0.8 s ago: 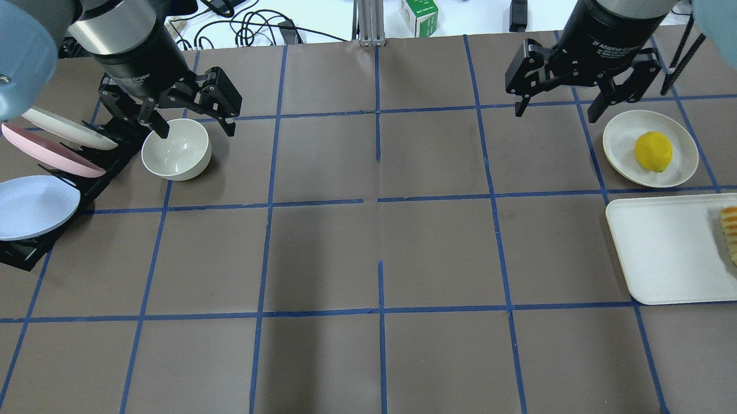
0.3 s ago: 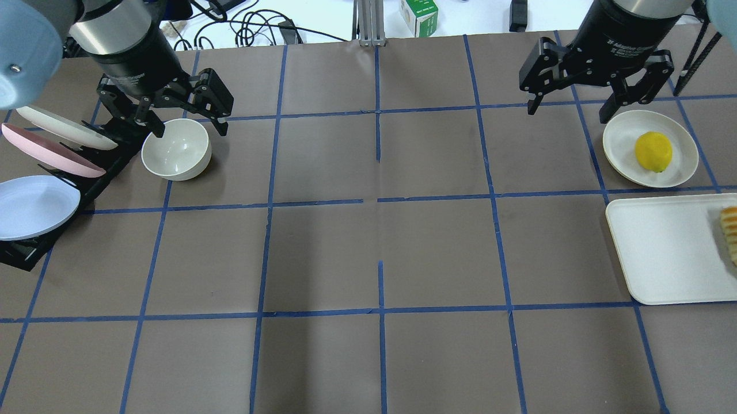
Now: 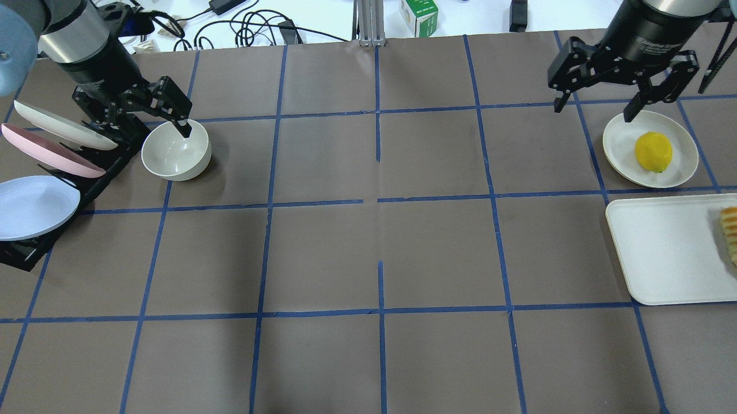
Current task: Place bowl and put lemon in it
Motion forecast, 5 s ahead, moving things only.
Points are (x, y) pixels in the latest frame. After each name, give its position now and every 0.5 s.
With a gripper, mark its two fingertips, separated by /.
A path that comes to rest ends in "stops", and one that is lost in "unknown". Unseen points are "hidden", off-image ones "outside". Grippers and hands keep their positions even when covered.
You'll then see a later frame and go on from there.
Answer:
white bowl: (176, 149) (176, 149) (176, 149) (176, 149) (176, 149) (181, 150) (205, 144) (237, 135) (330, 140) (366, 163) (373, 167)
yellow lemon: (653, 151) (653, 151) (653, 151) (653, 151) (653, 151) (653, 151) (652, 138) (650, 121) (625, 104) (584, 101) (529, 108)
robot's left gripper: (140, 135)/(190, 133) (141, 141)/(180, 138) (139, 150)/(176, 147) (140, 155)/(176, 153) (146, 160)/(175, 159) (161, 159)/(162, 159) (164, 154)/(164, 154) (206, 145)/(206, 145) (304, 152)/(304, 152) (341, 173)/(341, 173) (348, 178)/(348, 178)
robot's right gripper: (559, 109)/(623, 118) (633, 97)/(689, 106) (652, 113)/(700, 119) (651, 133)/(698, 137) (641, 145)/(684, 149) (638, 147)/(680, 151) (641, 145)/(670, 147) (636, 118)/(667, 119) (606, 101)/(639, 101) (566, 97)/(599, 98) (508, 104)/(541, 104)

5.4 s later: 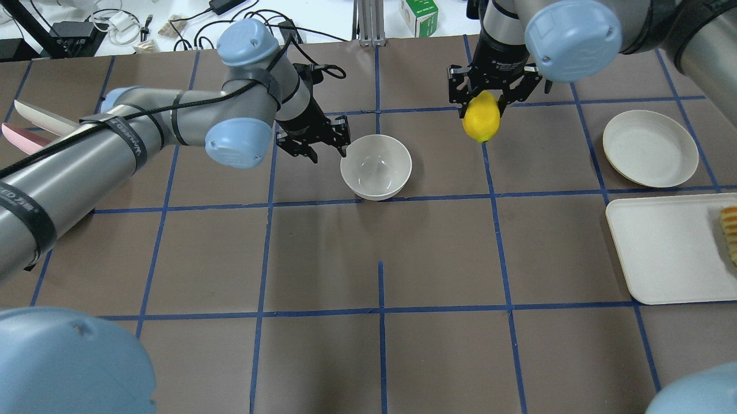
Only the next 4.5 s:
yellow lemon: (481, 116) (429, 131) (383, 153) (376, 163) (375, 168) stops
robot's left gripper: (319, 159)/(342, 154) (241, 132)/(288, 130) (180, 126)/(234, 127) (170, 126)/(226, 125) stops
robot's right gripper: (462, 116)/(495, 115) (413, 129)/(444, 128) (369, 150)/(397, 151) (363, 160)/(389, 161) (361, 156)/(399, 157) (385, 130)/(431, 129) (469, 104)/(525, 104) (513, 109)/(575, 110) (549, 122)/(615, 126) (539, 127)/(606, 131)

